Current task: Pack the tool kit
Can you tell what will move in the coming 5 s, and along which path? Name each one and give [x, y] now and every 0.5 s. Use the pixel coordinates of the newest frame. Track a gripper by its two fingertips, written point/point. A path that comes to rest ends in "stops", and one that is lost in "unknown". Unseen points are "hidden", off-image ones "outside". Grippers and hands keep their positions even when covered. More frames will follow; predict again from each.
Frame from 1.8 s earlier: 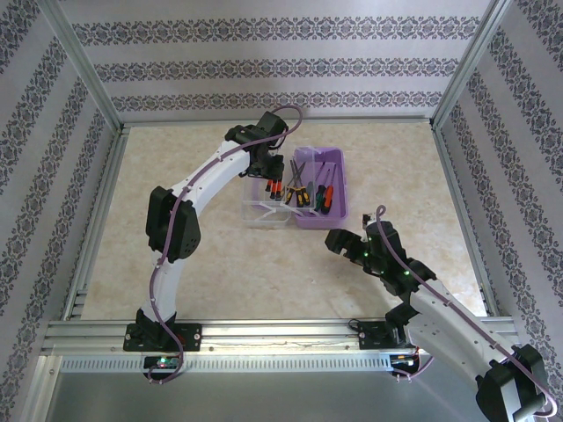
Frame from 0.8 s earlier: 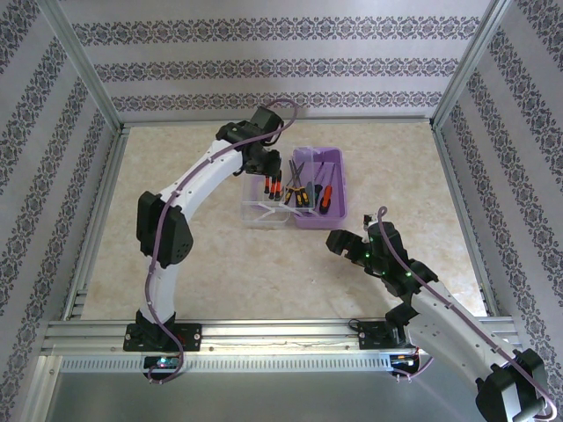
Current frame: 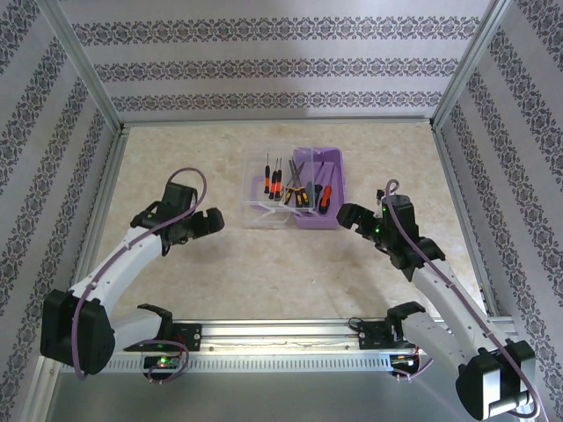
purple toolbox with clear lid: [295, 188] [295, 188] [295, 188] [295, 188] [295, 188] [294, 188] [294, 188] [291, 188] [286, 188] [281, 188] [273, 189]
robot's left gripper: [189, 230]/[218, 222] [218, 221]/[227, 217] [229, 209]/[237, 205] [230, 210]/[237, 206] [234, 209]/[240, 206] [236, 209]/[239, 208] [238, 207]/[238, 207] [232, 205]/[238, 202] [239, 207]/[240, 207] [228, 206]/[229, 206] [216, 199]/[216, 199]
robot's right gripper: [342, 211]/[365, 222] [348, 195]/[358, 200] [347, 196]/[357, 200] [345, 195]/[355, 200] [344, 197]/[354, 201] [344, 197]/[353, 202] [350, 194]/[359, 200] [350, 194]/[358, 200] [348, 195]/[357, 202] [342, 203]/[351, 209] [326, 211]/[335, 216]

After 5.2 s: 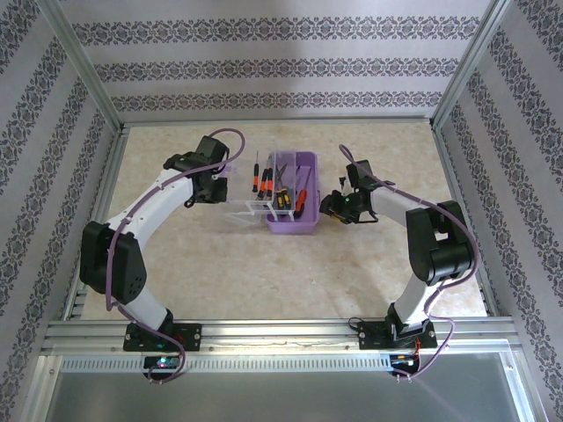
purple toolbox with clear lid: [270, 190] [270, 193] [272, 196] [274, 200] [276, 201] [276, 201] [276, 201] [277, 201] [277, 201] [276, 199] [275, 194]
robot's left gripper: [213, 197]/[214, 197] [217, 188]/[218, 188] [233, 186]/[234, 186] [268, 196]/[275, 198] [277, 203]/[283, 205] [261, 190]/[276, 196] [245, 174]/[276, 184] [244, 187]/[272, 195] [251, 191]/[278, 195] [254, 191]/[273, 193] [252, 188]/[271, 187]
robot's right gripper: [321, 211]/[330, 216] [311, 215]/[319, 220] [311, 217]/[320, 221] [306, 214]/[314, 219] [306, 212]/[314, 217] [316, 207]/[325, 212] [325, 208]/[339, 215] [323, 214]/[338, 222] [320, 211]/[335, 220] [313, 201]/[326, 212] [307, 195]/[319, 209]

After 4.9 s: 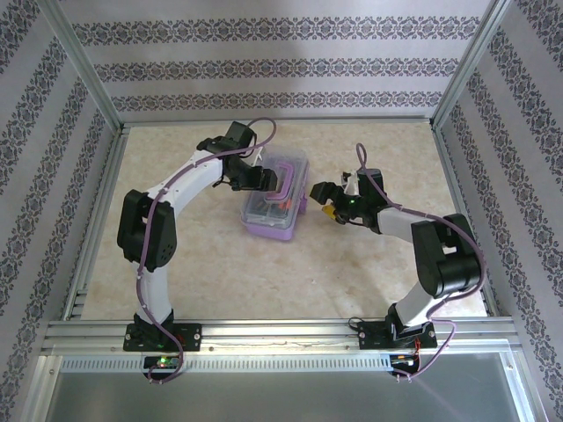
robot's right gripper: [309, 194]/[322, 208] [301, 190]/[313, 206] [298, 188]/[308, 205] [296, 182]/[303, 200] [297, 181]/[302, 199] [300, 181]/[305, 198] [303, 180]/[308, 197] [298, 171]/[302, 185] [295, 165]/[299, 178] [325, 182]/[329, 190] [303, 189]/[309, 197]

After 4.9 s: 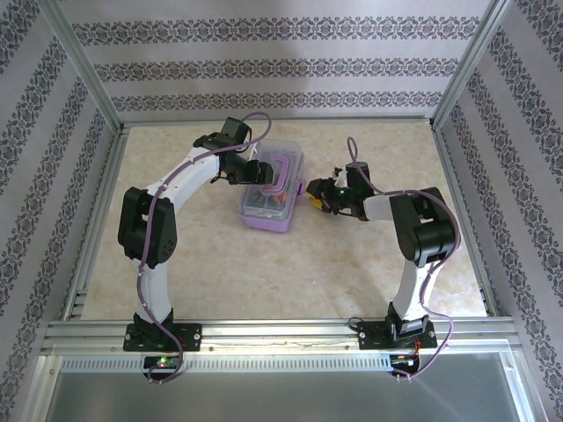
robot's right gripper: [306, 190]/[311, 198] [300, 188]/[306, 197] [301, 182]/[304, 192] [299, 177]/[302, 190] [293, 177]/[296, 191] [293, 176]/[295, 190] [296, 176]/[296, 190] [298, 177]/[298, 188] [298, 179]/[299, 187] [298, 181]/[299, 190] [298, 183]/[300, 192]

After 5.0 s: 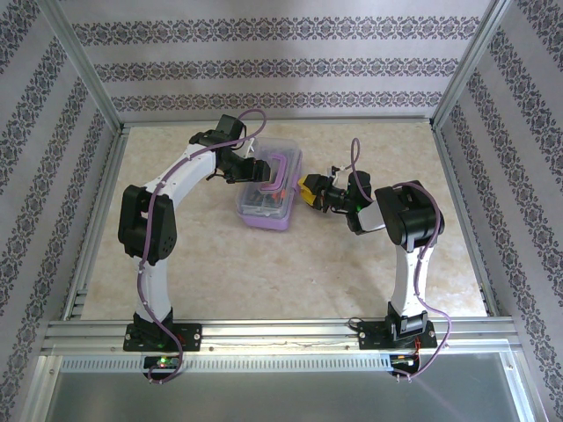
robot's left gripper: [247, 181]/[266, 180] [247, 181]/[266, 180] [247, 181]/[266, 180] [247, 181]/[265, 180] [248, 180]/[267, 180] [248, 179]/[268, 180] [259, 179]/[278, 180] [255, 183]/[281, 181] [247, 175]/[277, 173] [207, 183]/[241, 184] [187, 211]/[220, 212]
robot's right gripper: [298, 183]/[300, 191] [301, 188]/[305, 198] [303, 191]/[307, 201] [306, 187]/[306, 187] [298, 184]/[298, 185] [294, 182]/[295, 182] [310, 186]/[311, 187] [332, 188]/[333, 190] [341, 187]/[347, 191] [341, 187]/[363, 197] [347, 198]/[372, 207]

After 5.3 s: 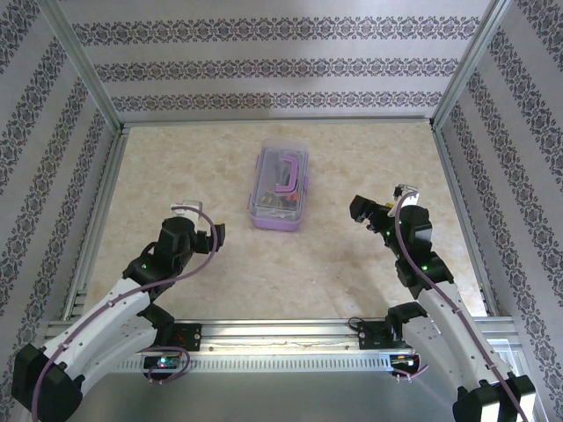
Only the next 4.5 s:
robot's left gripper: [185, 220]/[218, 224] [177, 213]/[211, 220] [177, 214]/[209, 220] [170, 200]/[201, 202] [163, 192]/[194, 191] stops
robot's right gripper: [358, 197]/[384, 205] [357, 200]/[385, 206] [356, 206]/[385, 209] [357, 208]/[386, 209] [354, 207]/[384, 206] [350, 198]/[381, 195] [364, 189]/[396, 188] [360, 202]/[390, 199] [362, 188]/[392, 188] [367, 188]/[396, 189]

